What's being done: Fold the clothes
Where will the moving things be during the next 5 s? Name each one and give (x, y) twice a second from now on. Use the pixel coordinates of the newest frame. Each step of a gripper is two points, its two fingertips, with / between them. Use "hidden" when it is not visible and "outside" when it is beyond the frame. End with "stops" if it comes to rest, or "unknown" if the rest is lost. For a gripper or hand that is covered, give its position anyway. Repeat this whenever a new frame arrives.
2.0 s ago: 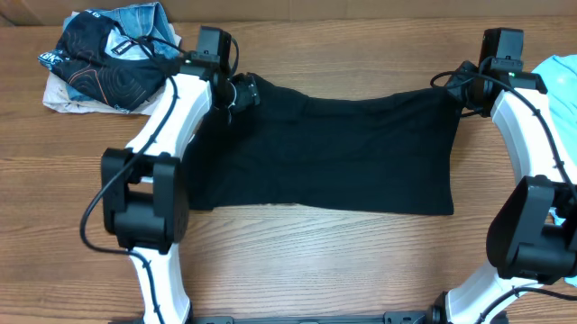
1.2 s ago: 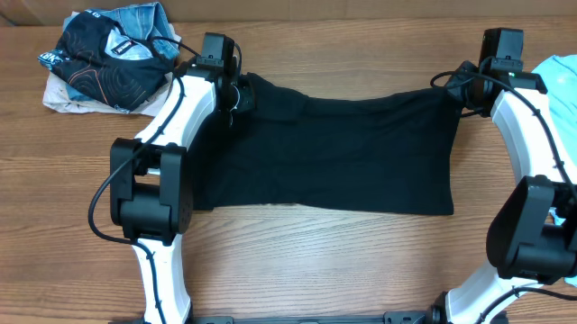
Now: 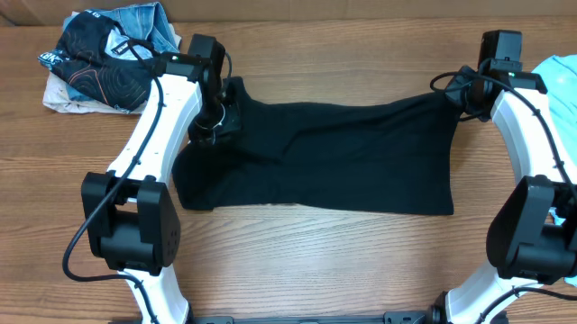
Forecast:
black t-shirt: (319, 153) (318, 157) (318, 160) (317, 162) (316, 163) stops
robot's left gripper: (227, 140)/(227, 140) (218, 161)/(218, 161) (219, 169)/(219, 169) (214, 173)/(214, 173) (200, 181)/(213, 177) (192, 164)/(231, 155) (207, 130)/(235, 123) (222, 128)/(246, 120) (224, 123)/(225, 123) (216, 125)/(219, 125) (199, 134)/(203, 133)
robot's right gripper: (459, 99)/(459, 99) (464, 112)/(465, 112) (466, 119)/(466, 120) (464, 134)/(464, 134) (456, 134)/(469, 144) (430, 116)/(456, 139) (406, 110)/(434, 131) (406, 111)/(434, 131) (411, 125)/(426, 136) (394, 143)/(398, 146) (398, 152)/(402, 154)

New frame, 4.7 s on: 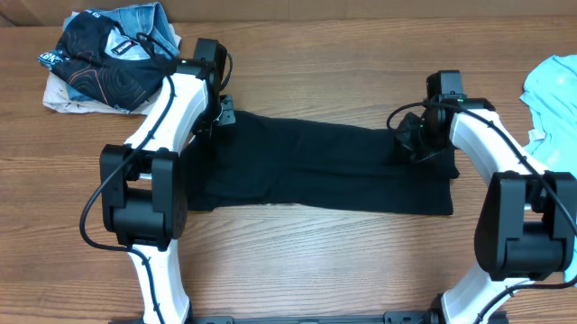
robot's left gripper: (211, 129)/(215, 128) (186, 134)/(194, 133) (144, 135)/(169, 133) (202, 121)/(221, 118) (244, 154)/(247, 153) (204, 181)/(208, 179) (191, 172)/(192, 172) (236, 145)/(239, 145) (233, 162)/(237, 161) (208, 166)/(212, 165) (177, 167)/(177, 167)
robot's right gripper: (398, 147)/(402, 150) (400, 155)/(403, 157) (401, 148)/(410, 154) (394, 128)/(406, 135) (388, 127)/(398, 134) (387, 127)/(398, 133) (392, 126)/(403, 132) (379, 138)/(385, 141) (387, 156)/(394, 160) (405, 169)/(408, 171) (422, 171)/(427, 174)

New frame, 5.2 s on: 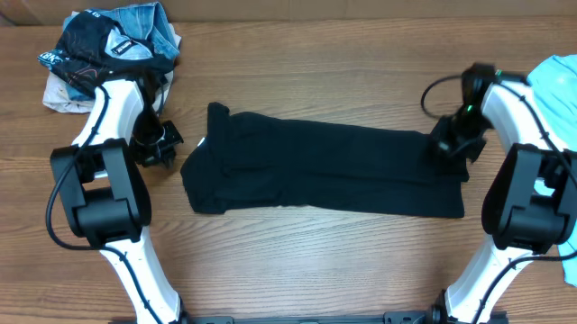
black t-shirt: (319, 167) (319, 167) (319, 167) (319, 167) (319, 167) (320, 167) (334, 165) (341, 164) (339, 164) (332, 164) (330, 164)
robot's left gripper: (169, 167)/(171, 167) (145, 156)/(185, 136) (145, 155)/(185, 136) (147, 153)/(187, 133) stops
robot's right gripper: (433, 158)/(441, 163) (467, 131)/(507, 153) (476, 144)/(507, 167) (457, 161)/(483, 182) (445, 167)/(467, 189) (432, 174)/(444, 184) (450, 179)/(450, 180) (475, 161)/(476, 161) (445, 161)/(446, 161) (406, 161)/(431, 167) (416, 143)/(441, 153)

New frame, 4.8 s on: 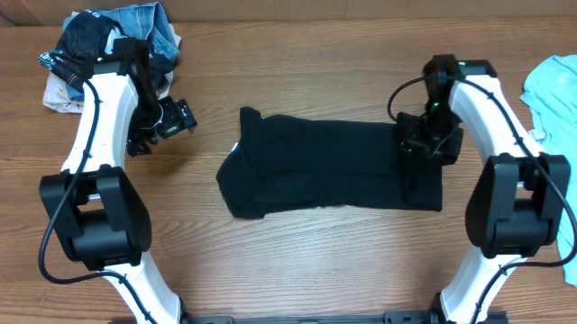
robot's right gripper: (409, 158)/(435, 165) (420, 135)/(435, 144) (399, 156)/(405, 159) (394, 161)/(400, 165) (442, 122)/(482, 140) (431, 145)/(464, 159) (416, 159)/(442, 172) (422, 173)/(423, 173) (437, 157)/(438, 157) (419, 162)/(420, 162) (405, 158)/(405, 158)

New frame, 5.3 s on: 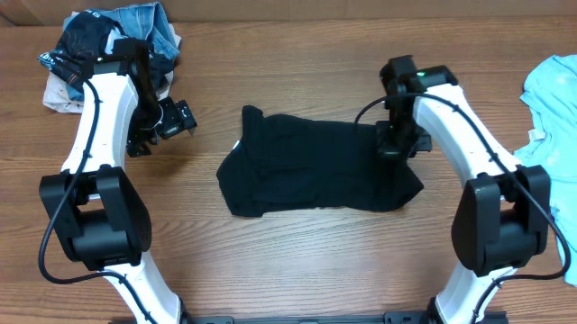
black t-shirt: (317, 163) (306, 164) stops
robot's left gripper: (151, 153)/(190, 132) (151, 153)/(190, 132) (151, 153)/(190, 133) (151, 153)/(190, 133) (157, 152)/(196, 132) (158, 151)/(198, 132) (158, 152)/(198, 133) (158, 152)/(198, 133) (158, 152)/(198, 133) (158, 152)/(198, 133) (186, 143)/(223, 129)
robot's right gripper: (392, 159)/(393, 159) (357, 161)/(359, 161) (330, 166)/(355, 165) (361, 161)/(363, 161) (343, 204)/(343, 204) (338, 132)/(339, 132) (324, 135)/(327, 136) (336, 128)/(339, 130) (338, 158)/(343, 160) (338, 193)/(342, 195) (354, 139)/(391, 150)

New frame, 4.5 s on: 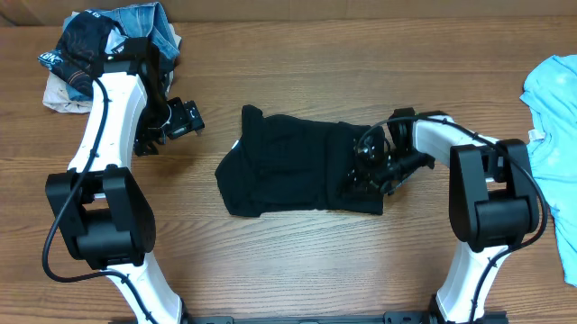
black t-shirt: (302, 164) (302, 164) (302, 164) (302, 164) (302, 164) (304, 165) (305, 165) (287, 162) (247, 156) (242, 157) (276, 166)
robot's left gripper: (158, 152)/(198, 133) (186, 143)/(223, 129) (218, 169)/(249, 154) (212, 169)/(244, 155) (222, 161)/(254, 150) (246, 161)/(275, 156) (260, 165)/(261, 165) (239, 171)/(240, 171) (196, 155)/(196, 155) (224, 129)/(224, 129) (275, 138)/(275, 138)
robot's right gripper: (338, 193)/(342, 195) (354, 139)/(391, 150) (358, 141)/(397, 152) (366, 137)/(407, 147) (373, 143)/(416, 151) (373, 143)/(416, 151) (373, 143)/(416, 151) (373, 143)/(416, 151) (373, 137)/(416, 145) (381, 134)/(426, 140) (381, 135)/(427, 141)

